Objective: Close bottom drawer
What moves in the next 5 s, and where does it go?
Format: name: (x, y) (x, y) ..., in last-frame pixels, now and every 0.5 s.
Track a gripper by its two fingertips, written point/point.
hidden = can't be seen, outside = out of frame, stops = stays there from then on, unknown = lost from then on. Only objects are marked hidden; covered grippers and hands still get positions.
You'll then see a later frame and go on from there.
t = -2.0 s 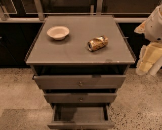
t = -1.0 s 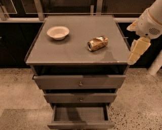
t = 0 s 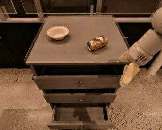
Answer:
robot gripper: (119, 59)/(123, 85) (119, 59)/(123, 86) (124, 58)/(127, 84) (132, 59)/(134, 85) (131, 73)/(130, 101) (114, 97)/(111, 123) (104, 112)/(101, 129) (98, 121)/(97, 129) (95, 125)/(96, 129) (90, 125)/(90, 128) (84, 128)/(85, 129)

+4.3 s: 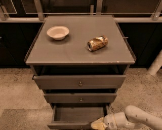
gray drawer with metal knob: (81, 117) (81, 117) (81, 117) (81, 117) (81, 117) (81, 117) (81, 117) (81, 116) (81, 114) (81, 113) (81, 111)
robot gripper: (91, 124)/(92, 127) (86, 127)/(87, 129) (82, 129)/(84, 129) outside outside outside (84, 129)/(85, 129) (85, 125)/(86, 128) (88, 122)/(88, 125) (88, 121)/(88, 123) (89, 118)/(89, 121)

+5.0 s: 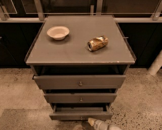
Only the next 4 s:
gray drawer with metal knob: (81, 111) (80, 111) (80, 109) (81, 108) stops
robot gripper: (89, 118)/(89, 121) (89, 117)/(89, 119) (90, 115)/(89, 117) (91, 113)/(90, 115) (90, 111)/(89, 113) (91, 113)/(90, 116) (95, 118)/(95, 121) (100, 121)/(100, 124) (101, 121)/(100, 123)

